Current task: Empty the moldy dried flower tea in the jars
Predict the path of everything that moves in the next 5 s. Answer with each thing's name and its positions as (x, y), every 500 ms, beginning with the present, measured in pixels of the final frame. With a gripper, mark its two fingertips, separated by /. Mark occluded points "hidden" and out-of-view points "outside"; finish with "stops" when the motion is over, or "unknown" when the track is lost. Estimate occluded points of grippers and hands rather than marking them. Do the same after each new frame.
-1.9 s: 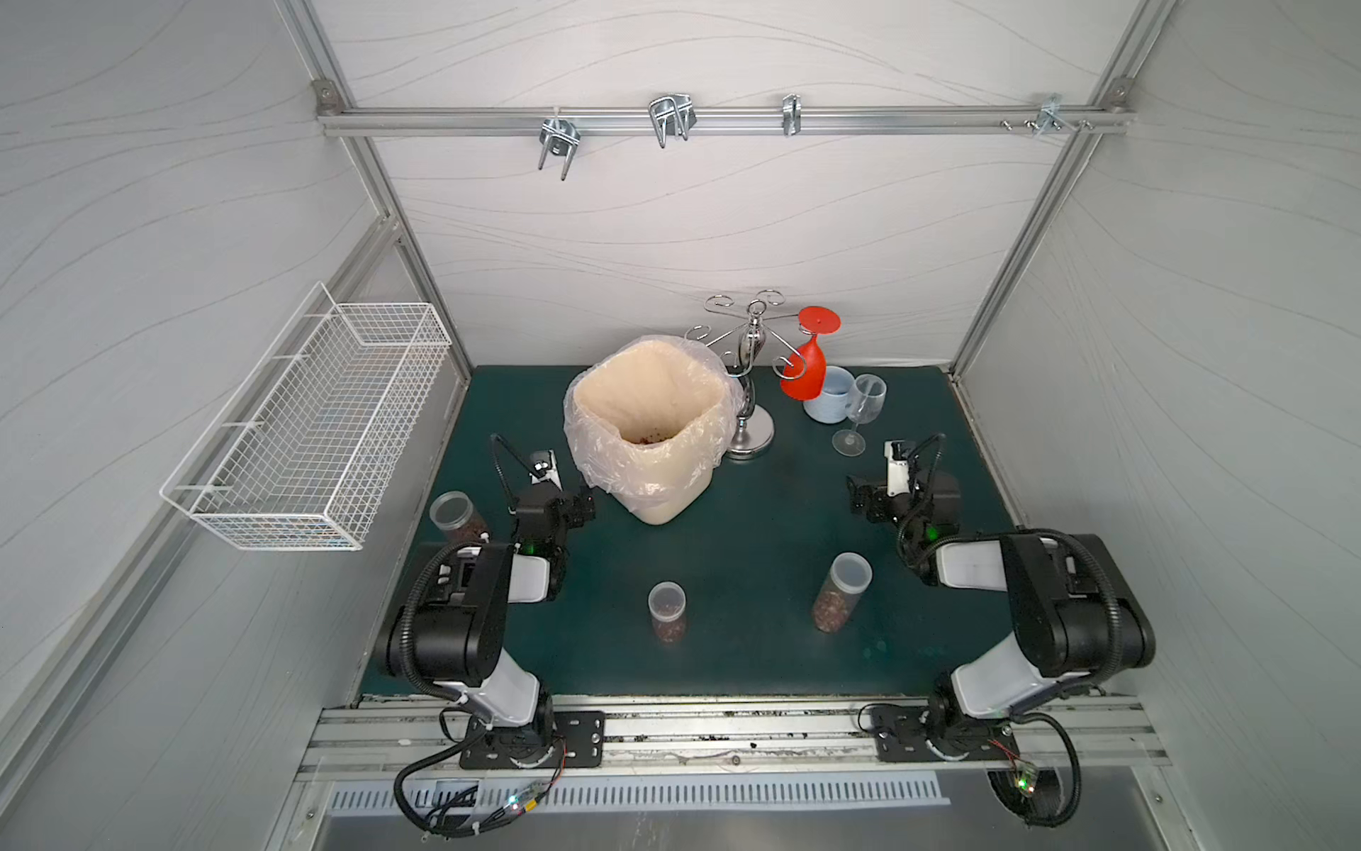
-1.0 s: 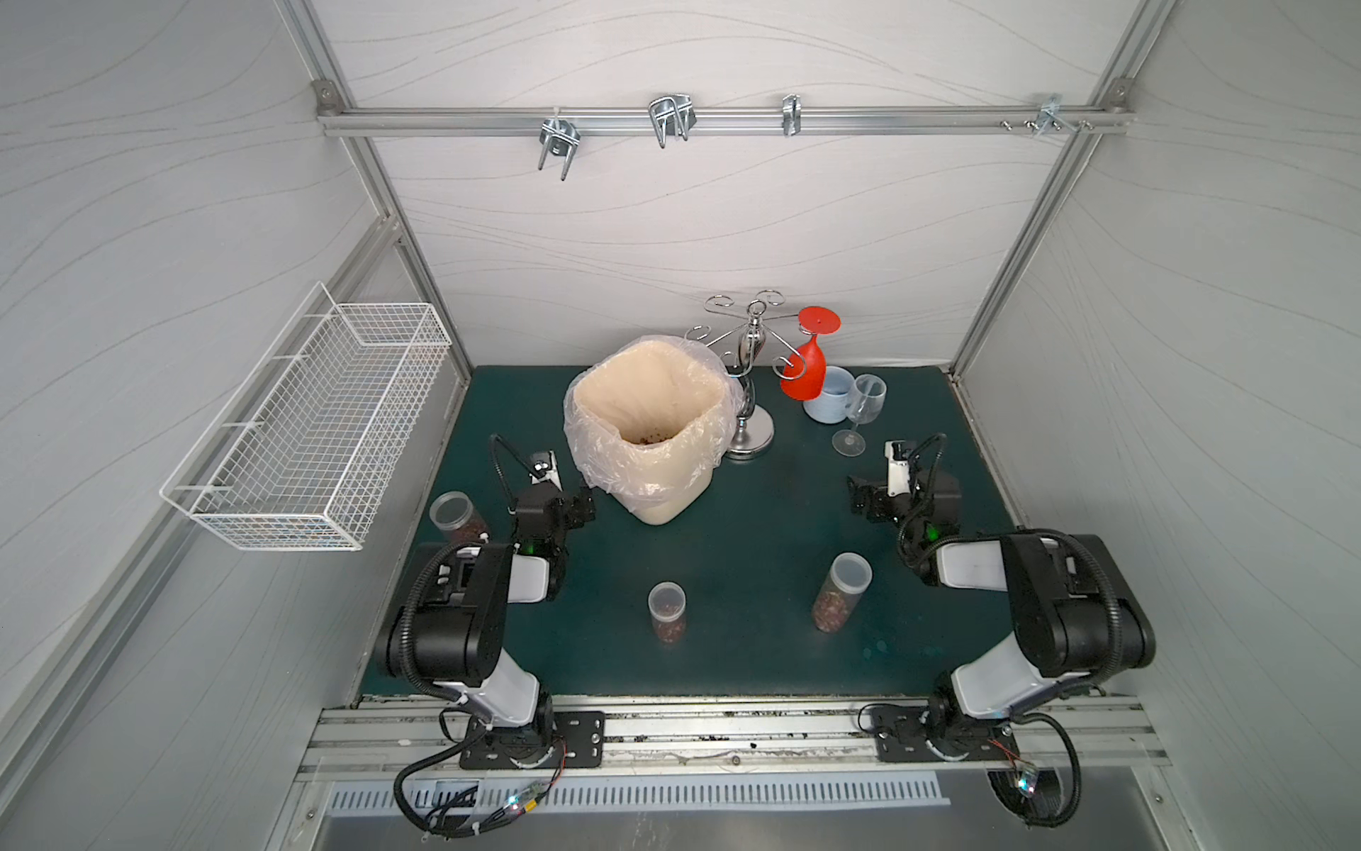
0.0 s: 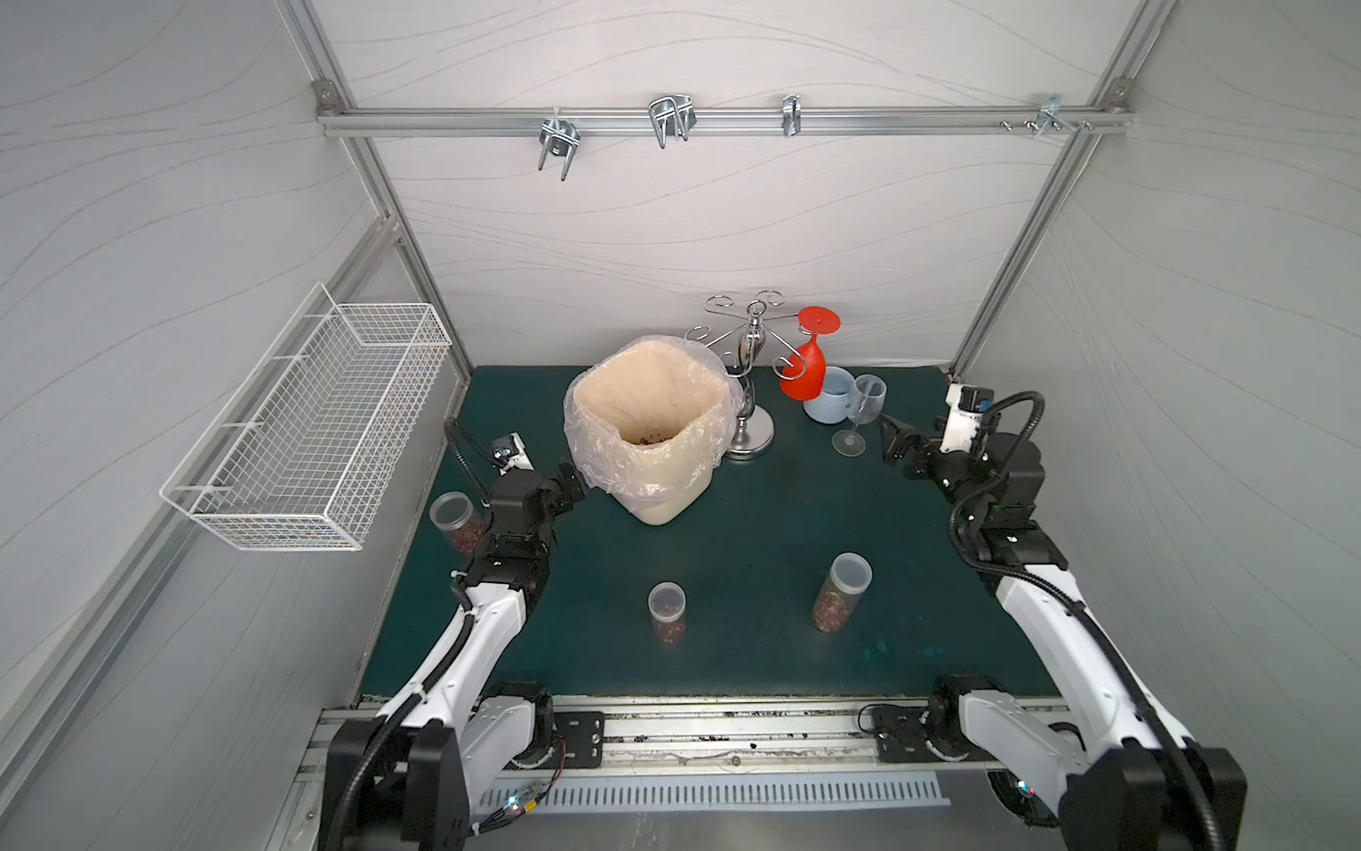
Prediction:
clear jar of dried flower tea: (668, 615) (668, 615) (668, 615) (668, 615) (668, 615) (674, 610) (703, 583) (733, 557) (763, 530) (767, 530) (755, 533)
translucent jar lid: (666, 600) (666, 600) (666, 600) (666, 600) (666, 600) (673, 594) (707, 564) (742, 534) (778, 506) (784, 505) (773, 507)
left gripper: (572, 464)/(587, 489) (610, 497)/(606, 534) (636, 532)/(623, 572) (628, 537)/(615, 579) (625, 538)/(612, 581) (631, 539)/(617, 581) (659, 541)/(640, 583) (688, 543)/(662, 585) (729, 553)/(695, 594) (749, 568)/(712, 606) (761, 571)/(722, 597)
right gripper: (885, 451)/(885, 419) (805, 512)/(821, 468) (717, 608)/(740, 560) (682, 629)/(694, 582) (658, 631)/(667, 588) (662, 615)/(673, 583) (694, 582)/(711, 553) (727, 549)/(748, 522) (759, 517)/(787, 491) (767, 509)/(794, 488) (756, 510)/(783, 492)

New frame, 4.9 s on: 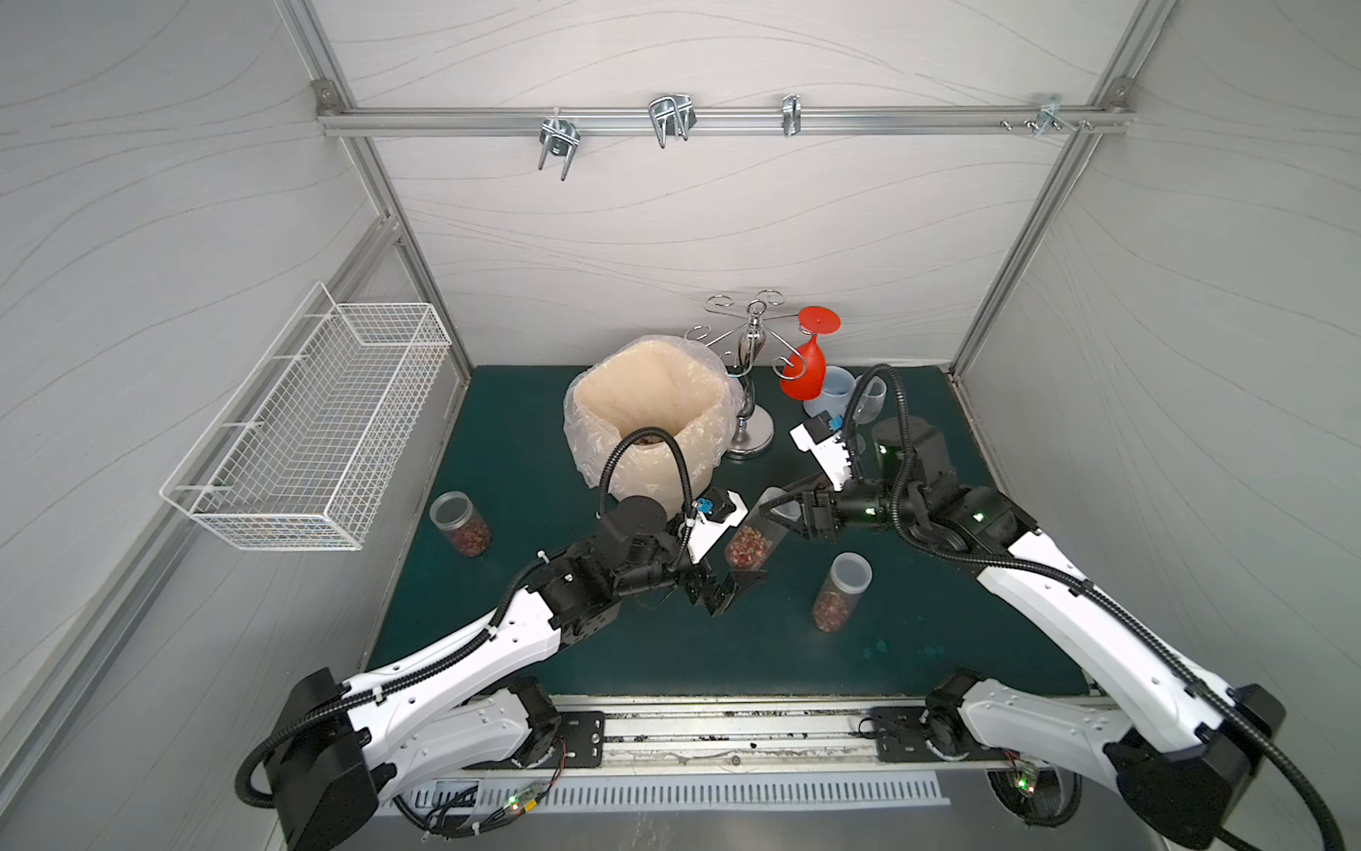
clear jar of dried flower tea: (757, 532) (749, 535) (744, 538) (740, 541) stops
translucent jar lid: (774, 506) (767, 510) (764, 516) (760, 523) (755, 532) (755, 532) (757, 540) (763, 544) (764, 540) stops
left gripper: (761, 572)/(721, 608) (761, 564)/(728, 553) (754, 560)/(727, 537) (744, 558)/(724, 536) (736, 560)/(721, 536) stops
right gripper: (757, 511)/(785, 491) (750, 509)/(778, 495) (752, 506)/(780, 500) (756, 508)/(783, 511) (753, 525)/(768, 539) (745, 531)/(760, 537) (748, 554)/(758, 529) (755, 563)/(764, 526) (769, 547)/(788, 513) (772, 524)/(799, 512) (755, 536)/(775, 537)

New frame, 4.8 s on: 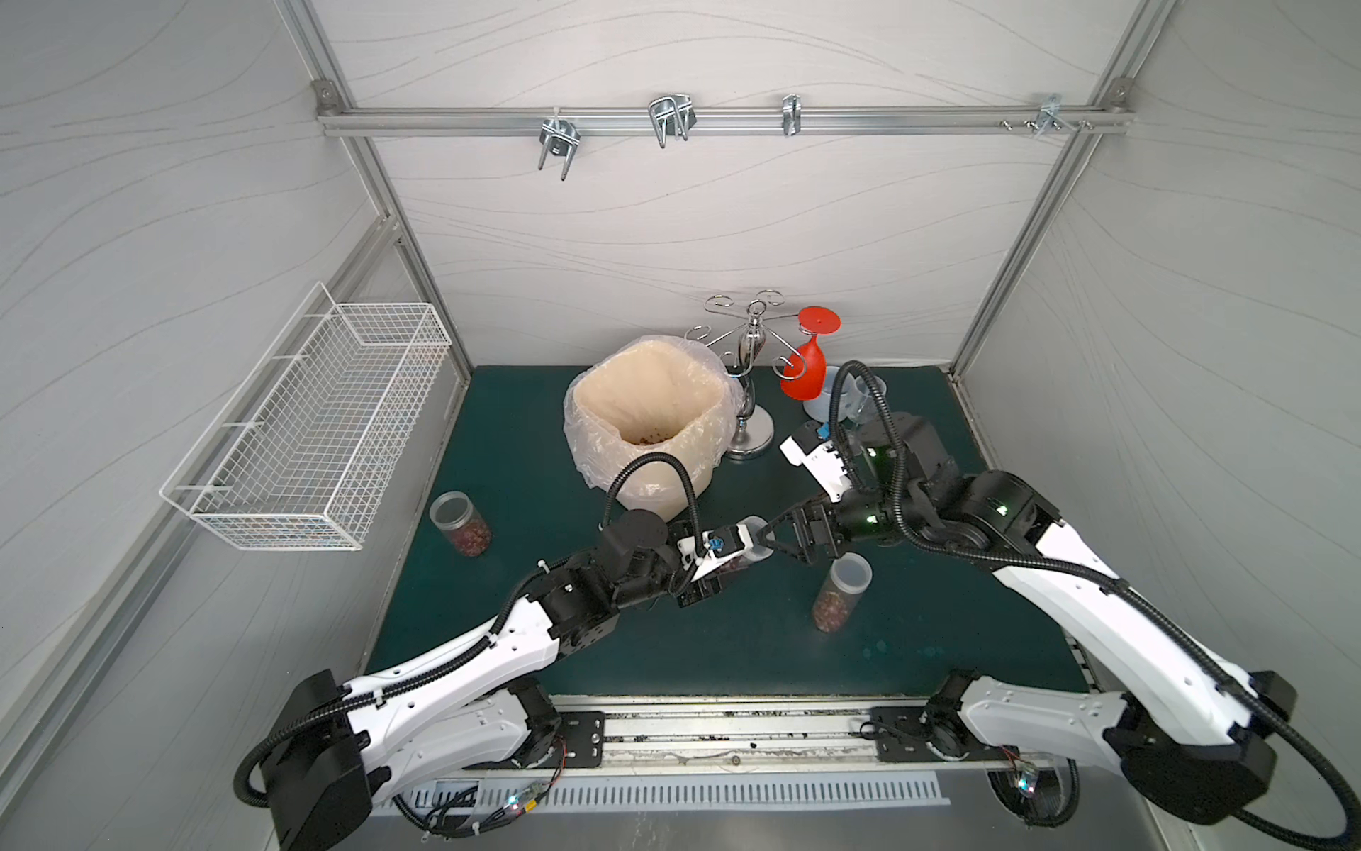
right gripper: (757, 532)/(776, 540) (753, 543)/(774, 532) (749, 555)/(771, 524) (744, 558)/(768, 519) (744, 550)/(768, 517) (744, 540)/(770, 512) (751, 524)/(779, 497) (761, 506)/(787, 486) (749, 515)/(764, 517) (740, 519)/(755, 506) (746, 543)/(755, 511)

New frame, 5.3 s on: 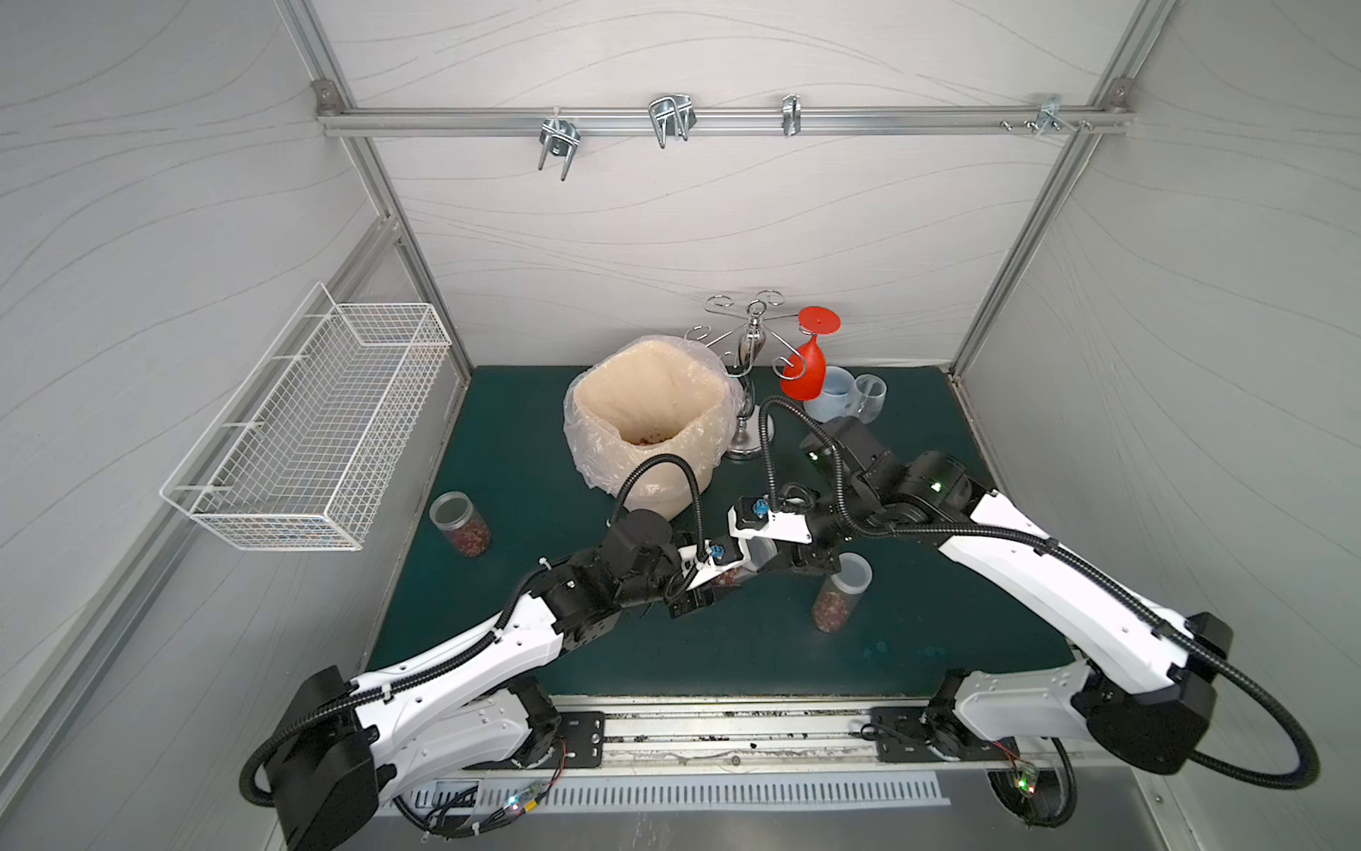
clear jar of dried flower tea: (736, 557) (740, 555) (740, 549) (739, 545) (742, 539) (739, 535) (735, 530) (728, 525) (722, 527) (722, 528) (732, 542)
translucent jar lid: (757, 547) (759, 547) (759, 538) (758, 532) (761, 522) (760, 518) (756, 513) (749, 510) (745, 512) (744, 513) (752, 529)
left gripper: (732, 577)/(721, 549) (734, 574)/(723, 547) (736, 568)/(723, 543) (736, 565)/(721, 539) (738, 561)/(720, 533) (736, 556)/(718, 530) (733, 551)/(714, 526) (726, 547)/(708, 521) (720, 548)/(704, 522) (720, 549)/(704, 523) (726, 563)/(710, 535)
right gripper: (759, 568)/(757, 528) (761, 572)/(763, 525) (751, 572)/(772, 521) (738, 553)/(763, 515) (740, 535)/(770, 508) (739, 529)/(768, 503) (739, 520)/(766, 503) (743, 507)/(763, 512) (736, 510)/(753, 510) (734, 518)/(749, 503) (750, 548)/(759, 511)

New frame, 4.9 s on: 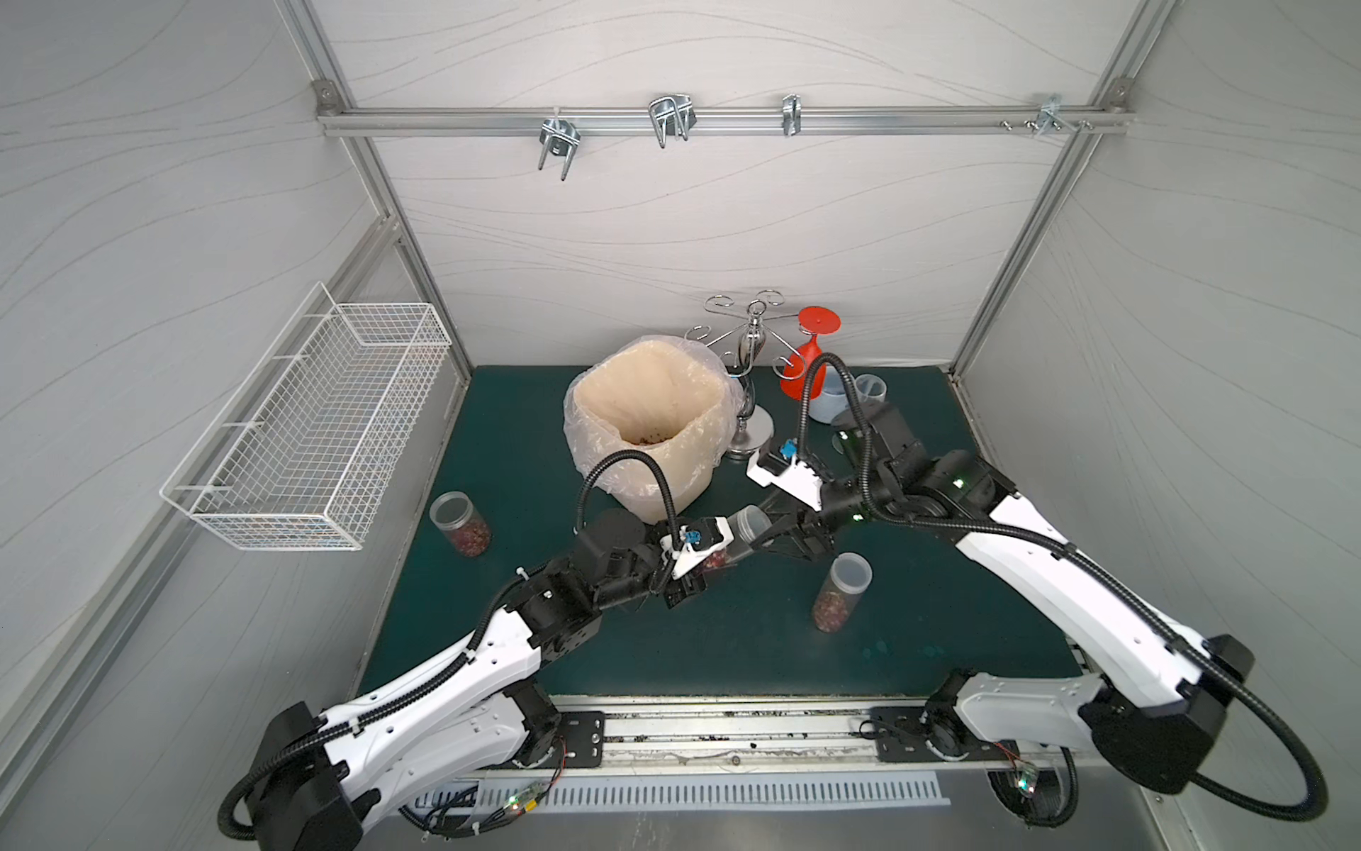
clear jar of dried flower tea: (732, 540) (732, 547) (727, 536) (723, 525) (728, 532) (732, 538) (734, 540) (726, 527) (719, 517) stops
translucent jar lid: (753, 528) (751, 534) (746, 522) (742, 511) (747, 517) (751, 524) (753, 527) (745, 513) (738, 502) stops
right gripper: (749, 545)/(757, 511) (757, 564)/(768, 515) (748, 540)/(760, 519) (738, 517)/(753, 523) (745, 531)/(755, 519) (752, 544)/(757, 514) (756, 551)/(760, 512) (751, 528)/(762, 517) (744, 510)/(761, 518) (731, 508)/(749, 501) (727, 515)/(742, 490)

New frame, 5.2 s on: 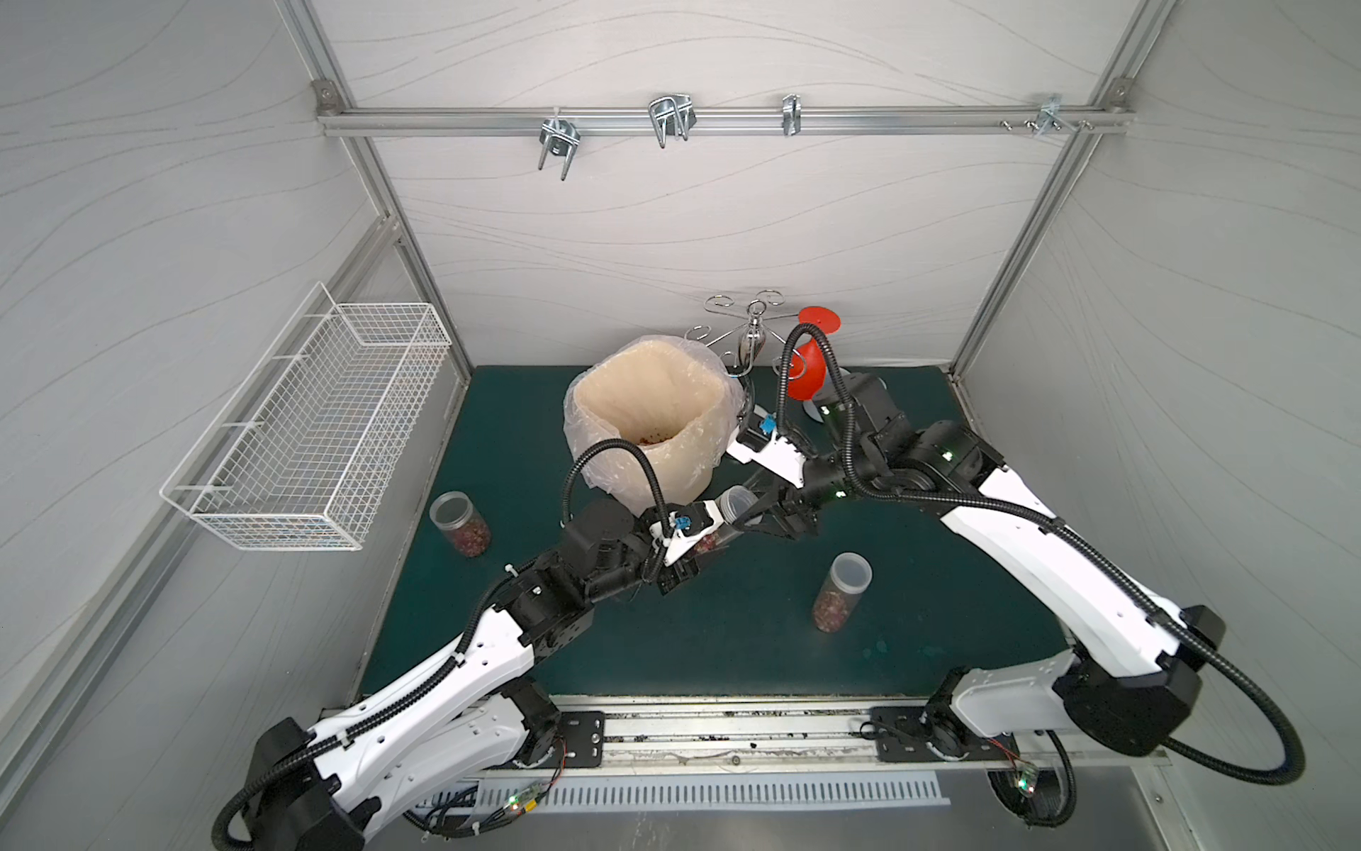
clear jar of dried flower tea: (721, 521) (726, 530) (714, 521) (699, 510) (693, 508) (688, 507) (687, 506) (687, 506) (687, 505) (679, 487) (661, 443)
translucent jar lid: (740, 506) (747, 517) (760, 524) (770, 530) (761, 534) (752, 538) (754, 537) (760, 545) stops
left gripper: (719, 545)/(700, 517) (722, 552)/(705, 524) (712, 543)/(693, 516) (701, 532)/(679, 506) (695, 530)/(674, 505) (690, 528)/(669, 504) (689, 528)/(668, 504) (689, 528)/(668, 504) (689, 526)/(668, 503) (682, 506)/(662, 481) (665, 462)/(647, 435)
right gripper: (732, 523)/(742, 489) (748, 536)/(744, 500) (760, 544)/(758, 507) (768, 549)/(770, 514) (759, 552)/(762, 518) (750, 555)/(754, 522) (750, 554)/(756, 522) (752, 555)/(762, 528) (751, 547)/(767, 519) (754, 529)/(777, 506) (762, 517)/(791, 501)

